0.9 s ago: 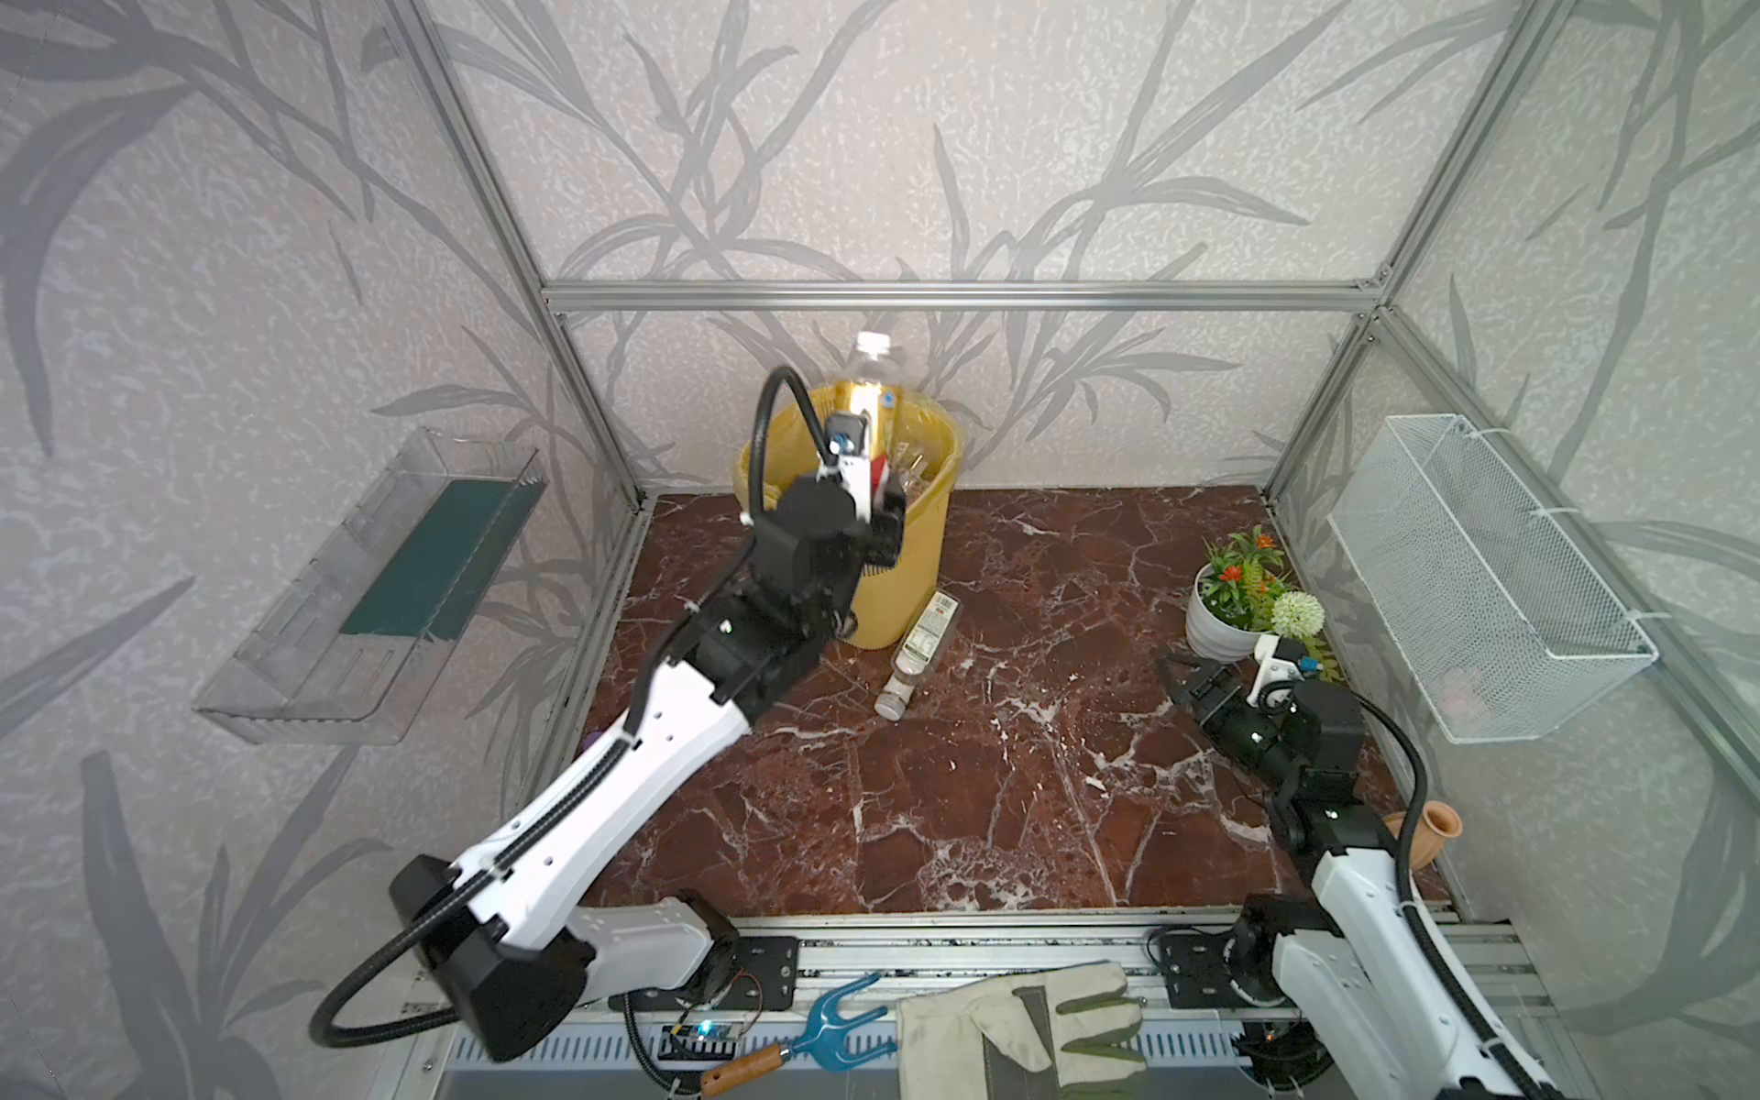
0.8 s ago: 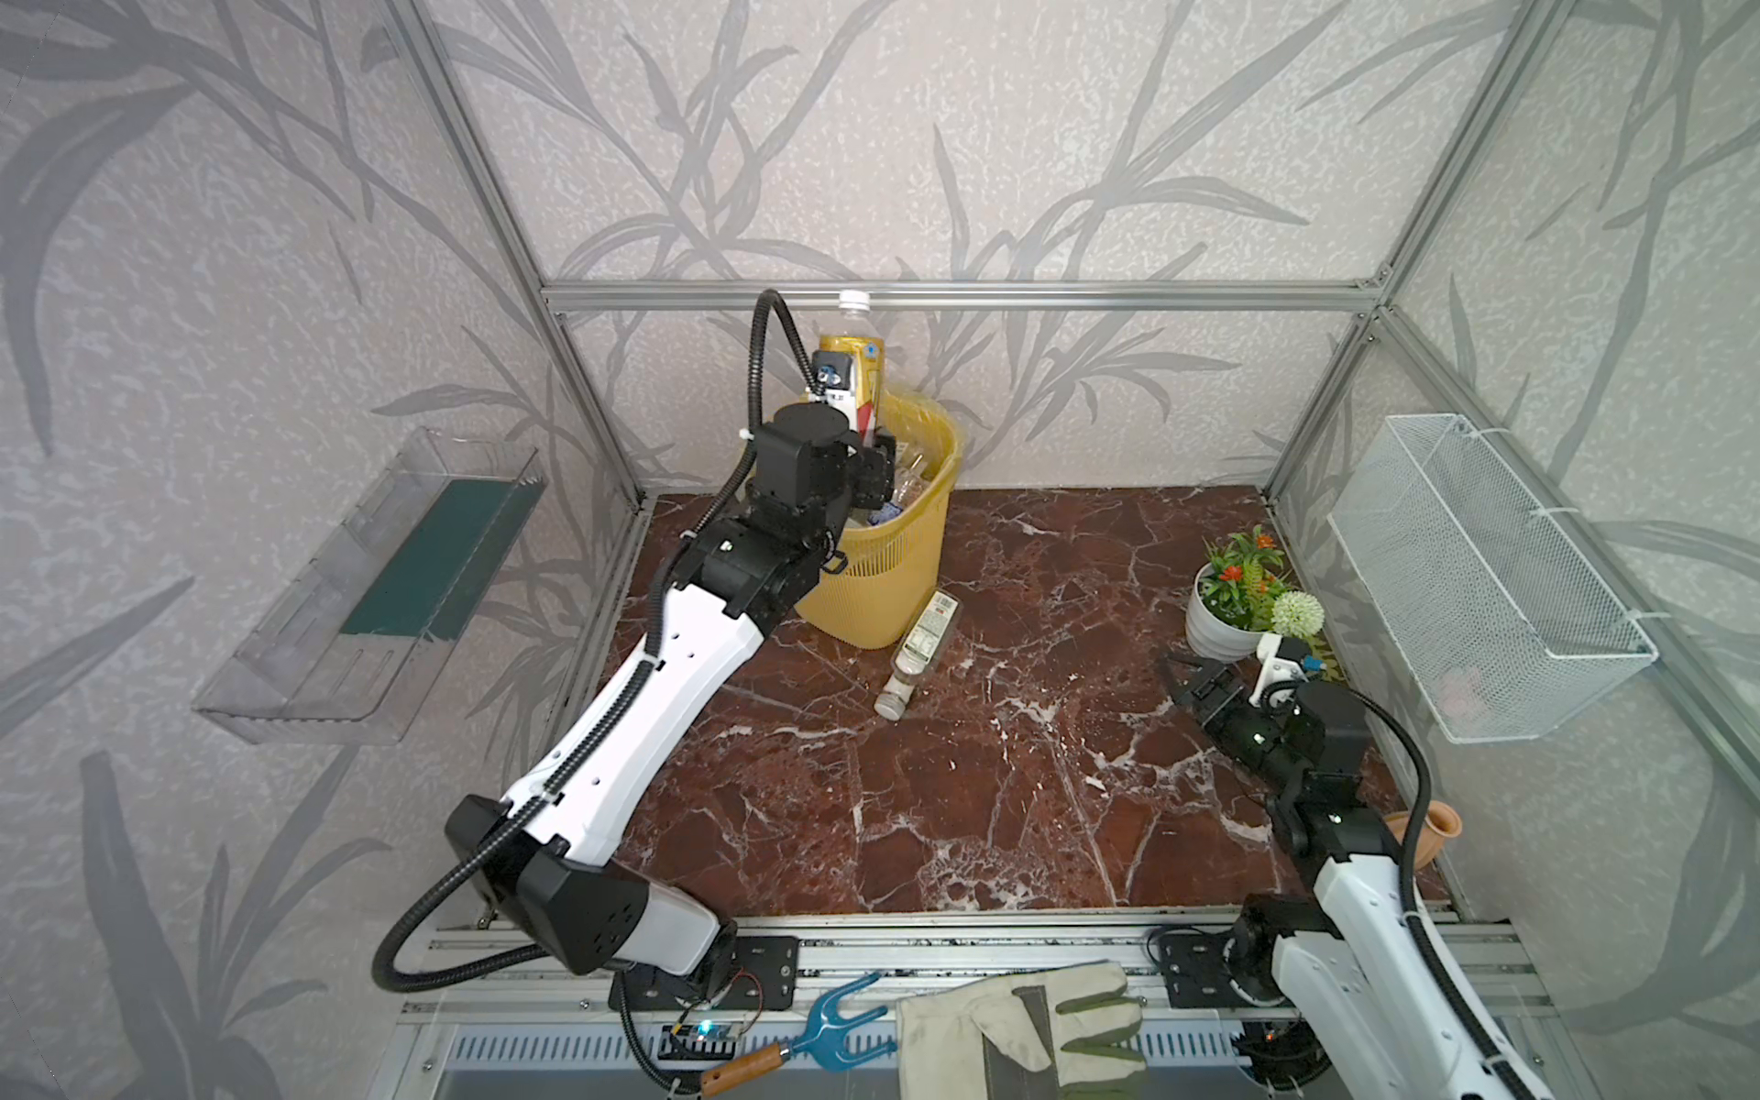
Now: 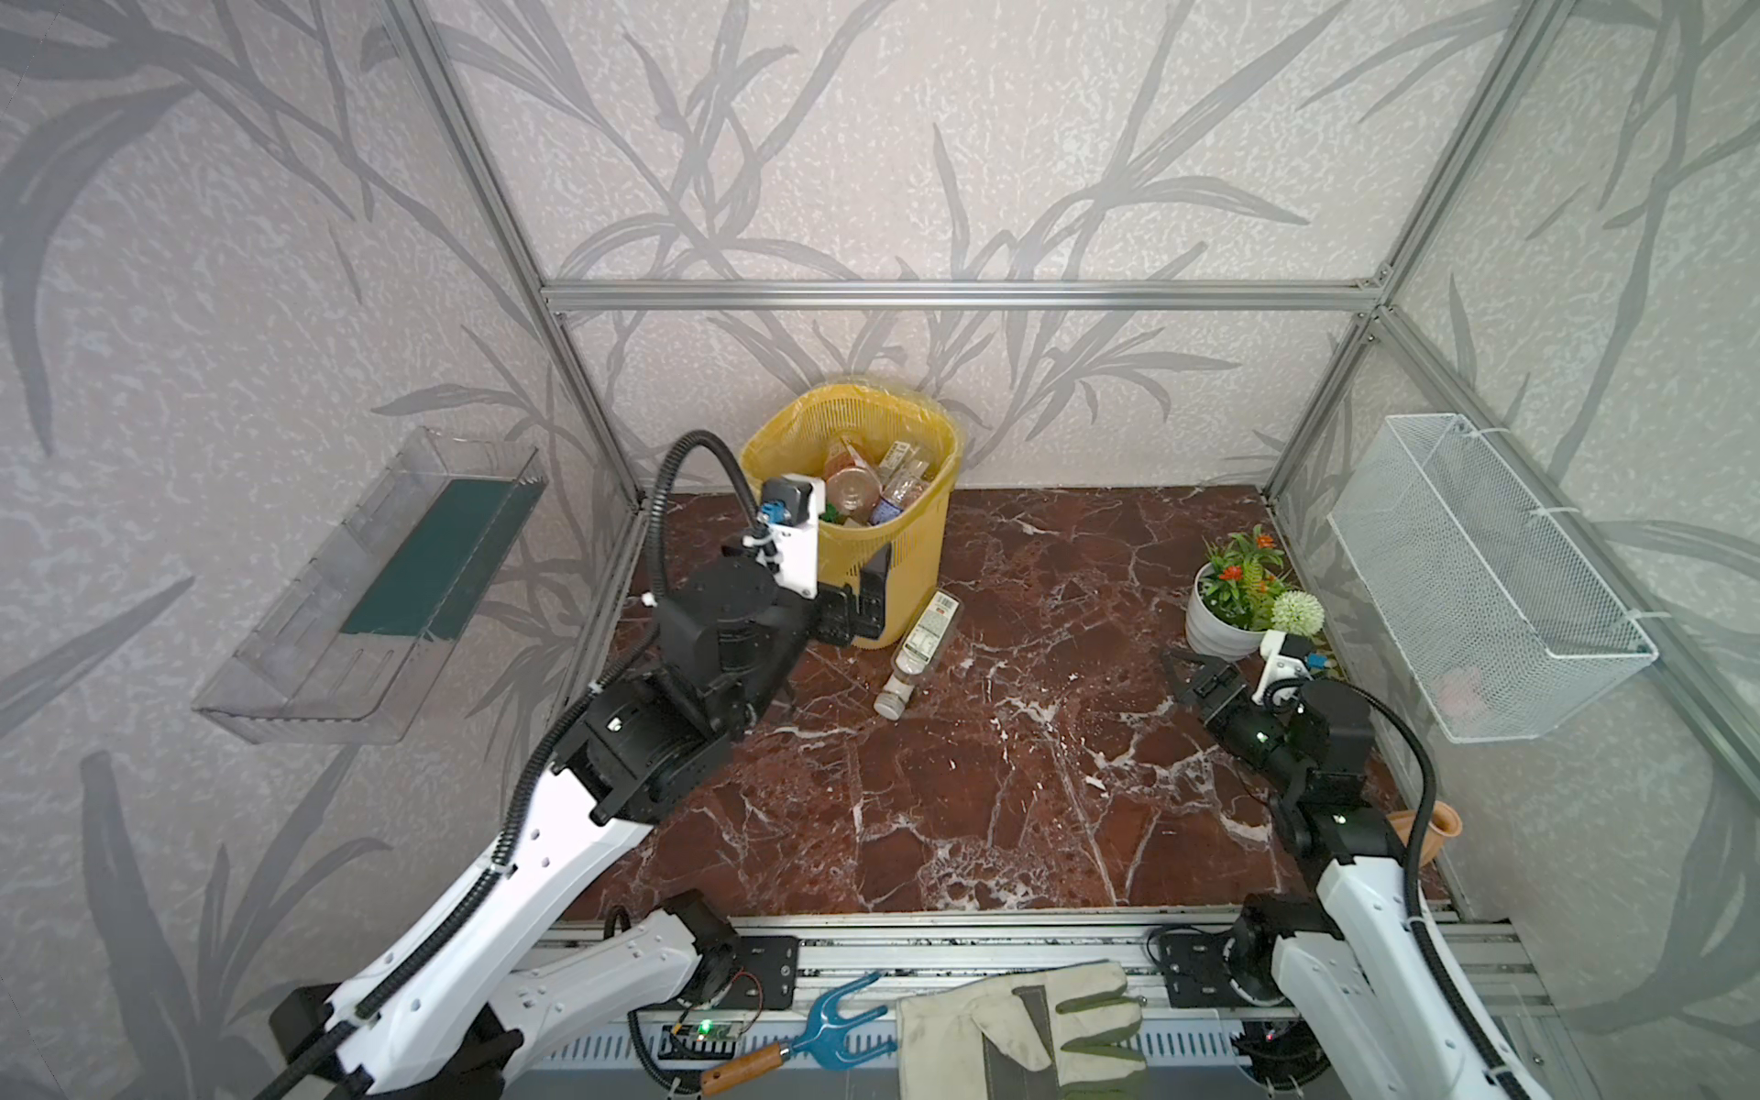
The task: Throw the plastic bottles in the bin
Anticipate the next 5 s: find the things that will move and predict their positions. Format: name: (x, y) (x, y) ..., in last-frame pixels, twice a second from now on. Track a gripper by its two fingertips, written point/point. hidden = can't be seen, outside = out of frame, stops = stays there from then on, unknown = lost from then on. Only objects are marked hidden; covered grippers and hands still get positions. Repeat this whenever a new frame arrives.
clear bottle with white label: (919, 652) (919, 652) (919, 652) (917, 657) (916, 663) (911, 680) (907, 697) (903, 705) (900, 706) (911, 687) (858, 611)
left gripper: (817, 555)/(883, 553) (869, 656)/(913, 665) (895, 663)/(934, 676) (899, 665)/(938, 679) (899, 671)/(938, 685) (893, 684)/(929, 701) (888, 696)/(919, 717) (885, 701)/(918, 722) (883, 701)/(922, 719) (889, 695)/(933, 709) (829, 645)/(885, 654)

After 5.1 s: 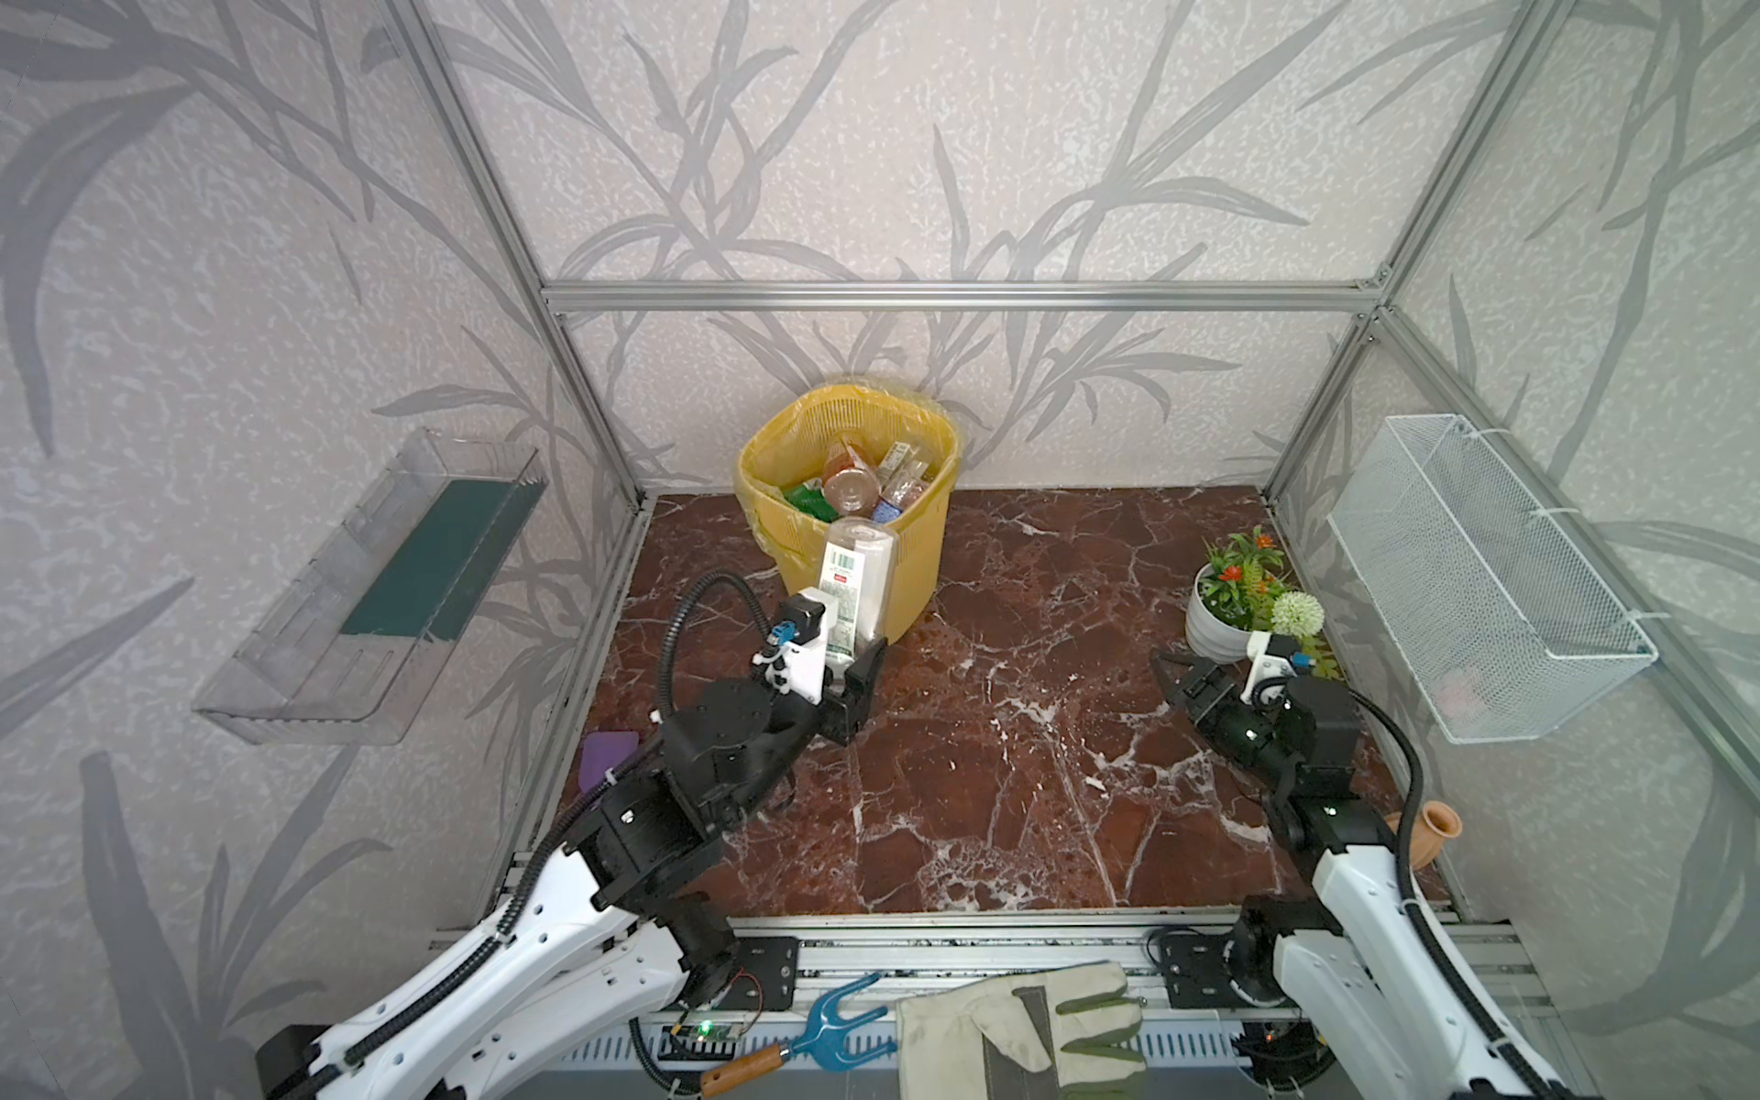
clear bottle with white label: (850, 599) (806, 437) (851, 418) stops
left gripper: (819, 638)/(877, 646) (778, 481)/(841, 478) (850, 464)/(878, 483) (808, 426)/(853, 428) (799, 457)/(838, 460) (796, 494)/(826, 498) (757, 559)/(788, 559) (714, 637)/(745, 631) (698, 679)/(734, 671) (712, 672)/(749, 664) (726, 643)/(759, 635)
right gripper: (1149, 663)/(1171, 646) (1141, 668)/(1166, 652) (1148, 664)/(1170, 650) (1147, 663)/(1169, 649) (1132, 648)/(1155, 634) (1115, 631)/(1140, 618) (1060, 601)/(1085, 588) (1001, 568)/(1027, 557) (1012, 607)/(1042, 596) (1091, 657)/(1118, 649) (1119, 671)/(1147, 666)

